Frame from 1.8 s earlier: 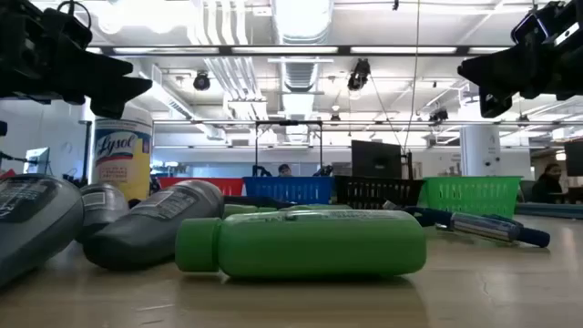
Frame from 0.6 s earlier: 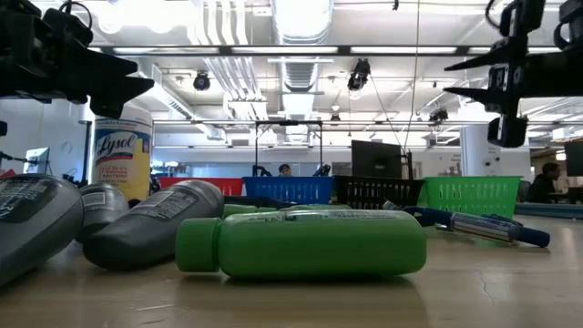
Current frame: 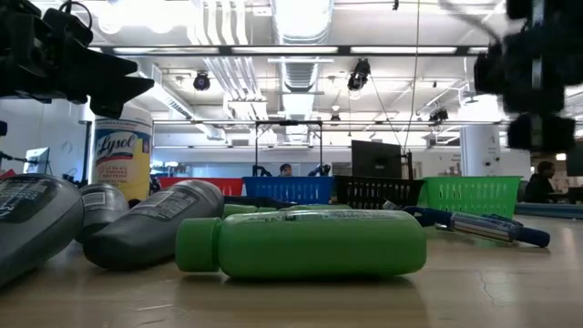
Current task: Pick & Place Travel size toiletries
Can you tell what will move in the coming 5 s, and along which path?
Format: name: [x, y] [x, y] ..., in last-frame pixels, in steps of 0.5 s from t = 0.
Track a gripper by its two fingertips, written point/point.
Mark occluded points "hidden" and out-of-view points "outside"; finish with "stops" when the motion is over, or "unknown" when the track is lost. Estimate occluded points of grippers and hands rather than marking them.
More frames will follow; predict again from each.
blue and silver razor: [470, 225] [470, 225] [470, 225] [470, 225] [470, 225] [466, 225] [469, 182] [405, 77] [351, 80] [286, 75] [227, 53]
robot's left gripper: [152, 92]/[136, 78] [152, 93]/[136, 78] [152, 94]/[136, 79] [152, 96]/[136, 82] [152, 97]/[136, 83] [152, 97]/[136, 83] [152, 97]/[136, 83] [152, 97]/[136, 83] [155, 61]/[146, 25] [163, 83]/[162, 49] [197, 57]/[199, 28]
robot's right gripper: [490, 82]/[492, 102] [567, 57]/[557, 78] outside [529, 169]/[493, 174] [528, 212]/[474, 209] [539, 248]/[498, 242] [524, 216]/[519, 216] [419, 88]/[418, 91] [329, 78]/[329, 81] [283, 73]/[283, 75] [217, 56]/[218, 58]

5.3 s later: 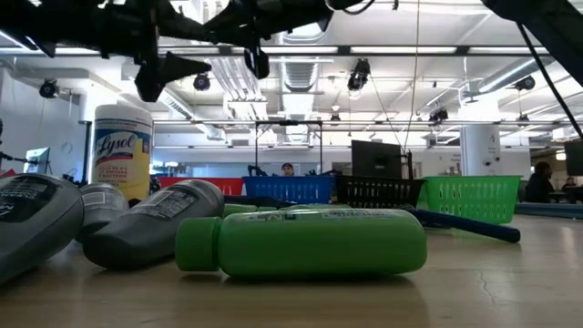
blue and silver razor: [211, 35] [206, 35] [201, 32] [195, 49] [186, 100] [180, 130] hidden hidden hidden hidden hidden
dark blue razor: [457, 223] [457, 223] [457, 223] [457, 223] [457, 223] [457, 223] [457, 223] [457, 223] [457, 223] [456, 221] [450, 208]
robot's left gripper: [211, 60]/[215, 32] [210, 38]/[213, 14] [210, 35]/[212, 19] [212, 26]/[212, 23] [190, 113]/[192, 110] [211, 159]/[214, 157] [207, 189]/[219, 183] [224, 104]/[233, 95] [217, 79]/[221, 67] [217, 73]/[219, 60] [218, 73]/[219, 60]
robot's right gripper: [201, 32]/[202, 35] [201, 36]/[202, 39] [197, 27]/[197, 30] [197, 26]/[198, 31] [223, 34]/[230, 60] [271, 31]/[282, 52] [317, 50]/[328, 67] [370, 112]/[385, 131] [445, 133]/[468, 154] [467, 228]/[487, 229] [484, 236]/[485, 236]

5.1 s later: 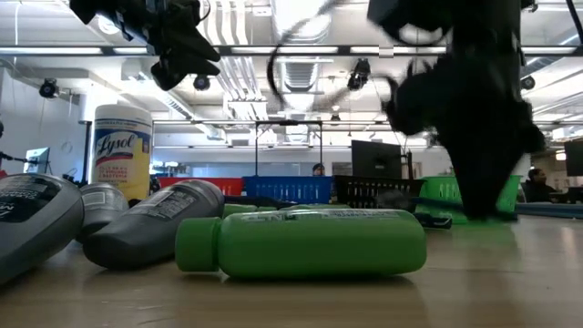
dark blue razor: [448, 206] [368, 108] [288, 9] [273, 9] [267, 11] [220, 108] hidden hidden hidden hidden hidden
robot's left gripper: [218, 72]/[219, 60] [241, 29]/[242, 7] [265, 23]/outside [275, 20]/outside [273, 13]/[272, 9] [233, 120]/[235, 117] [215, 180]/[222, 174] [220, 113]/[224, 101] [206, 54]/[204, 39] [206, 63]/[204, 48] [206, 63]/[205, 49]
robot's right gripper: [474, 216]/[476, 216] [336, 57]/[338, 59] [269, 22]/[270, 24] [249, 7]/[250, 9] [252, 15]/[253, 19] [270, 17]/[283, 42] [274, 20]/[291, 50] [334, 78]/[356, 102] [468, 132]/[435, 144] [436, 203]/[409, 203] [420, 216]/[401, 213]

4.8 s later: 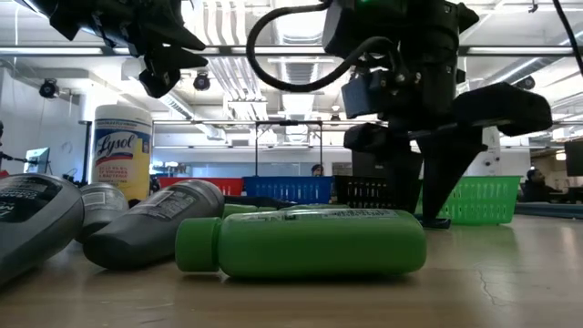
dark blue razor: [404, 221] [400, 222] [400, 222] [389, 197] [324, 82] [263, 44] [247, 21] [246, 22] [236, 63] [218, 131] hidden
robot's left gripper: [206, 63]/[205, 49] [206, 64]/[205, 50] [206, 64]/[205, 50] [207, 64]/[205, 51] [216, 59]/[211, 43] [236, 11]/outside [251, 19]/outside [257, 17]/[258, 0] [254, 38]/[255, 35] [210, 144]/[215, 140] [209, 179]/[220, 173]
robot's right gripper: [428, 224]/[406, 220] [417, 214]/[395, 211] [426, 236]/[402, 229] [423, 228]/[420, 227] [336, 92]/[336, 94] [264, 51]/[265, 52] [247, 25]/[248, 27] [247, 27]/[248, 29] [247, 30]/[251, 36] [261, 38]/[278, 60] [268, 46]/[292, 73]

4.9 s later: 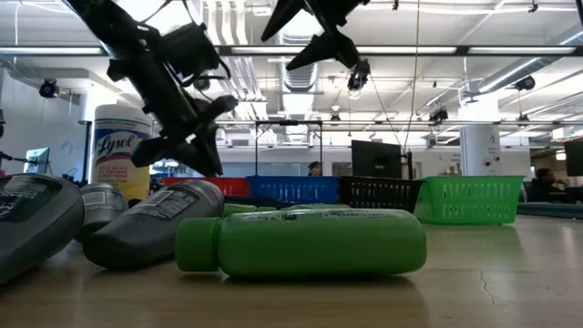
small green bottle: [302, 243] [302, 243] [302, 243] [302, 243] [302, 243] [302, 243] [309, 221] [350, 114] [439, 108] [384, 140] hidden
robot's left gripper: [211, 179]/[219, 175] [222, 145]/[238, 134] [199, 137]/[193, 135] [180, 127]/[169, 119] [157, 127]/[141, 117] [156, 117]/[137, 108] [156, 116]/[137, 107] [162, 113]/[143, 103] [177, 103]/[160, 92] [178, 104]/[165, 94] [169, 108]/[152, 97]
robot's right gripper: [264, 42]/[287, 69] [274, 51]/[300, 79] [294, 65]/[318, 88] [358, 85]/[344, 105] [451, 77]/[394, 114] [429, 201]/[373, 212] [395, 281]/[359, 259] [401, 126]/[394, 133] [453, 124]/[472, 130] [377, 143]/[393, 152] [340, 151]/[371, 166]

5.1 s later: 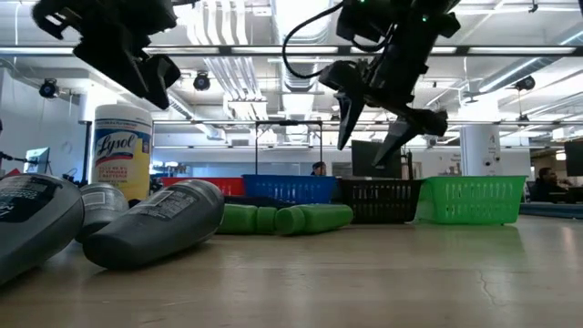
small green bottle: [231, 219] [231, 219] [231, 219] [231, 219] [230, 217] [228, 120] [249, 40] [274, 24] [283, 23] [281, 27] [280, 39]
robot's left gripper: [165, 106]/[144, 94] [171, 134]/[140, 120] [199, 189]/[173, 184] [200, 230]/[173, 234] [200, 229]/[185, 232] [223, 100]/[215, 100] [247, 43]/[241, 53] [266, 46]/[257, 61] [271, 38]/[263, 53] [270, 39]/[261, 55] [259, 53]/[248, 69]
robot's right gripper: [340, 149]/[374, 164] [382, 120]/[414, 133] [401, 124]/[426, 135] [403, 125]/[423, 134] [397, 121]/[416, 132] [349, 33]/[369, 81] outside/[326, 46] outside/[310, 49] outside/[294, 48] [271, 8]/[290, 49] [279, 31]/[286, 46]

